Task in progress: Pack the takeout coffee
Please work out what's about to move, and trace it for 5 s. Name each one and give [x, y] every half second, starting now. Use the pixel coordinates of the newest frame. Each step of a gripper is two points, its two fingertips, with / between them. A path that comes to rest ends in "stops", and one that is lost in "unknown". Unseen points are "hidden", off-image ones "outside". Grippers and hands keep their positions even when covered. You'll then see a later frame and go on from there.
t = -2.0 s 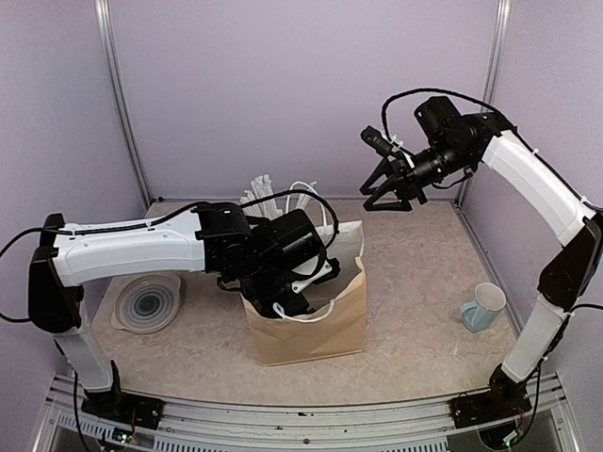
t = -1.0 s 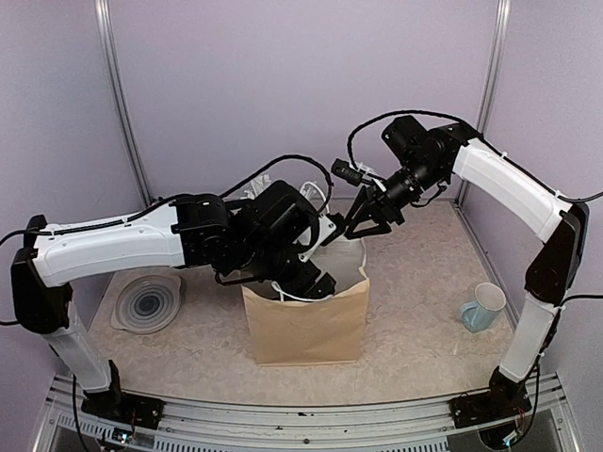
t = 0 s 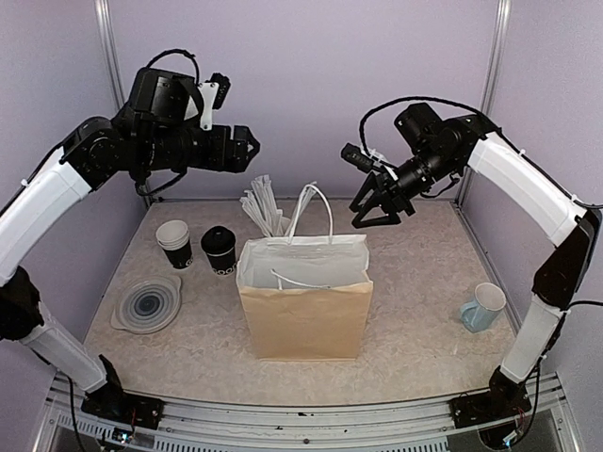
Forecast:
brown paper bag: [304, 297] [304, 297] [304, 297] [304, 297] [304, 297] [304, 297] [297, 300] [285, 294] [276, 280] stops
black lidded coffee cup: [220, 250] [220, 250] [220, 250] [220, 250] [220, 250] [215, 255] [205, 277] [197, 305] [203, 328] [262, 376] [343, 362]
robot's left gripper: [220, 146]/[260, 150] [188, 212]/[223, 216] [201, 227]/[232, 231] [201, 233]/[230, 237] [204, 235]/[232, 239] [203, 236]/[229, 240] [184, 257]/[214, 266] [177, 286]/[208, 296] [175, 300]/[205, 309] [240, 348]/[264, 379] [338, 334]/[359, 365]
robot's right gripper: [355, 224]/[354, 209] [376, 219]/[378, 204] [376, 224]/[379, 210] [377, 228]/[379, 214] [377, 231]/[380, 217] [378, 233]/[381, 218] [397, 313]/[393, 298] [353, 314]/[347, 299] [335, 277]/[335, 263] [373, 277]/[374, 259] [391, 262]/[396, 246]

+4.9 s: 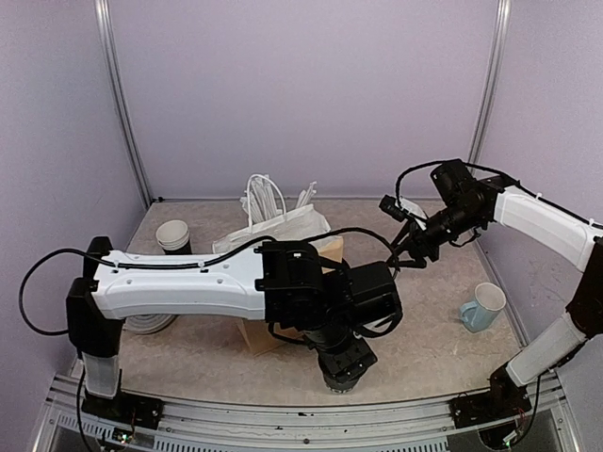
black lidded coffee cup: [342, 363] [347, 349] [347, 349] [347, 349] [347, 349] [346, 350] [345, 350] [345, 351] [344, 353] [344, 354] [362, 329]
robot's left gripper: [337, 338]/[359, 370] [341, 325]/[367, 361] [379, 269]/[407, 316] [235, 104]/[277, 107] [220, 164]/[258, 165] [213, 167]/[251, 167] [210, 170]/[248, 170] [211, 172]/[249, 172] [212, 176]/[249, 176] [212, 178]/[249, 178] [218, 184]/[253, 187]
robot's right gripper: [389, 263]/[393, 248] [394, 263]/[403, 242] [398, 259]/[400, 237] [373, 318]/[359, 281] [364, 351]/[345, 312] [358, 357]/[342, 320] [355, 358]/[340, 322] [354, 358]/[338, 324] [354, 361]/[338, 329] [355, 363]/[338, 331] [364, 357]/[348, 327]

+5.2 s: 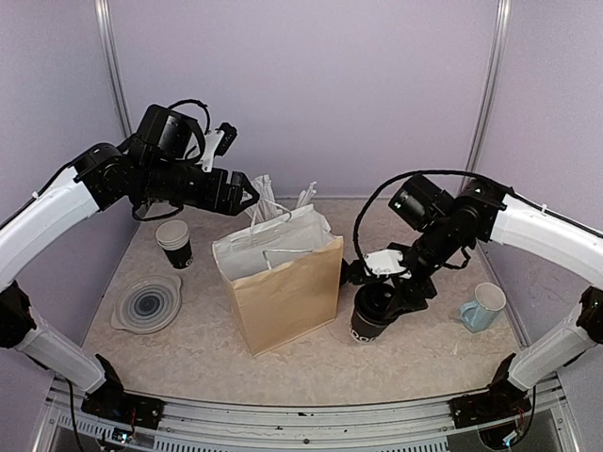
brown paper bag: [280, 280] [280, 280] [280, 280] [286, 280] [293, 281] [303, 283] [321, 302] [328, 320] [329, 320] stops
black lidded coffee cup: [374, 313] [379, 201] [338, 190] [316, 219] [302, 251] [323, 288] [342, 306] [359, 309] [361, 306] [357, 305] [354, 305]
black lidded coffee cup: hidden hidden hidden hidden [269, 296] [279, 298] [290, 310] [299, 318] [300, 319] [302, 321] [304, 322]
robot's left gripper: [225, 192]/[257, 198] [207, 186]/[237, 192] [249, 220]/[267, 230] [276, 232]/[276, 233] [287, 230]/[288, 230] [293, 226]/[302, 236] [309, 180]/[326, 204] [275, 202]/[295, 214] [291, 236]/[308, 247] [299, 261]/[313, 272] [302, 270]/[316, 282]
robot's right gripper: [385, 317]/[375, 286] [405, 202]/[406, 171] [361, 188]/[355, 153] [333, 225]/[326, 190] [317, 253]/[306, 217] [335, 301]/[319, 268] [359, 314]/[340, 280] [373, 322]/[357, 287] [370, 320]/[357, 284] [365, 324]/[353, 290] [362, 318]/[351, 285]

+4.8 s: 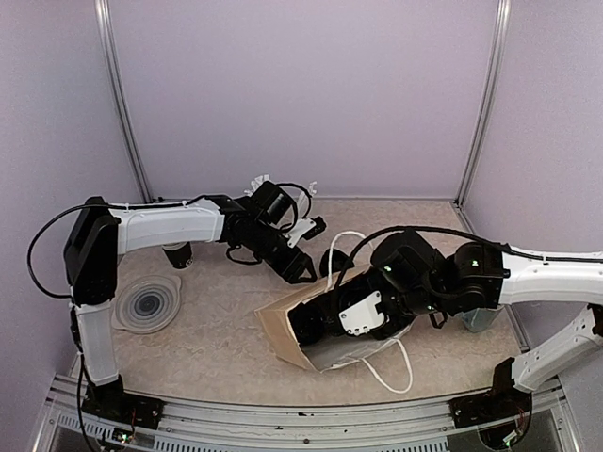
black lidded coffee cup: [354, 305] [354, 305] [357, 307] [357, 306] [354, 304] [353, 303] [357, 317] [352, 328] [345, 332] [341, 330] [341, 330]
black lidded coffee cup: [303, 322] [305, 323] [310, 326] [310, 325] [311, 322] [312, 321] [318, 335] [315, 346] [311, 352] stops
robot's left gripper: [301, 268]/[315, 281] [302, 270]/[315, 282] [299, 267]/[311, 278] [300, 272]/[311, 282] [301, 273]/[312, 283] [305, 277]/[314, 286] [315, 286]/[324, 297] [325, 300]/[333, 312] [298, 264]/[308, 275] [286, 250]/[296, 262] [272, 235]/[284, 247]
robot's right gripper: [362, 320]/[351, 287] [361, 315]/[350, 283] [367, 325]/[354, 293] [365, 316]/[355, 284] [359, 318]/[349, 286] [356, 317]/[346, 285] [361, 324]/[347, 293] [367, 341]/[348, 311] [363, 344]/[343, 316] [353, 337]/[335, 311] [349, 334]/[333, 309]

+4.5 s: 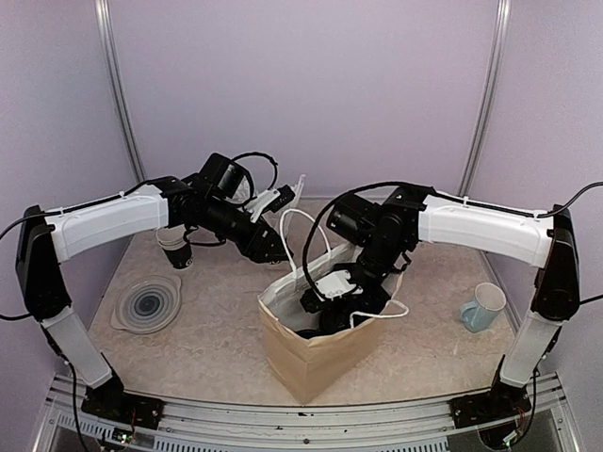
brown paper bag: [329, 326] [328, 326] [328, 326] [327, 325] [337, 324] [347, 317] [347, 316] [342, 313] [350, 317] [366, 336] [375, 366]
black lidded coffee cup: [341, 330] [341, 330] [341, 330] [340, 329] [352, 327] [363, 319] [361, 318] [359, 315] [363, 322] [375, 341] [381, 361]
black lidded coffee cup: [310, 349] [310, 349] [310, 349] [309, 348] [320, 350] [328, 341] hidden hidden [322, 339] [327, 351] [333, 364]
robot's left gripper: [280, 245]/[291, 257] [269, 230]/[281, 242] [272, 234]/[282, 250] [283, 240]/[294, 252] [308, 243]/[308, 244] [312, 239]/[312, 239] [315, 234]/[315, 234] [318, 225]/[318, 225] [347, 262]/[347, 263] [360, 296]/[360, 297] [377, 341]/[377, 342]
robot's right gripper: [351, 336]/[334, 310] [350, 334]/[334, 309] [350, 334]/[336, 307] [351, 334]/[337, 307] [360, 338]/[344, 307] [365, 331]/[346, 296] [364, 321]/[343, 282] [374, 281]/[353, 231] [420, 225]/[420, 181] [418, 227]/[420, 186] [416, 228]/[417, 187]

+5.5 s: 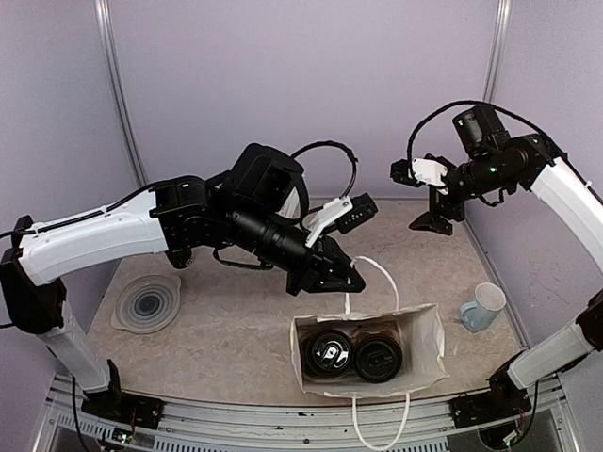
brown paper bag: [367, 352] [355, 313] stops
black lidded coffee cup: [377, 356] [370, 321] stops
white wrapped straw: hidden hidden hidden hidden [266, 220] [266, 221] [268, 218] [266, 185] [236, 130] hidden hidden
robot's left gripper: [362, 288]/[362, 288] [344, 238]/[345, 238] [330, 217]/[344, 232] [255, 164]/[272, 167] [256, 182]/[273, 181] [252, 187]/[268, 186] [263, 191]/[265, 191] [262, 159]/[262, 159] [201, 90]/[201, 90] [287, 133]/[287, 134] [368, 221]/[368, 221]
robot's right gripper: [412, 226]/[414, 183] [415, 228]/[420, 185] [417, 229]/[421, 187] [409, 221]/[420, 193] [400, 210]/[412, 185] [399, 212]/[410, 188] [399, 216]/[409, 192] [398, 215]/[408, 191] [399, 217]/[410, 193] stops

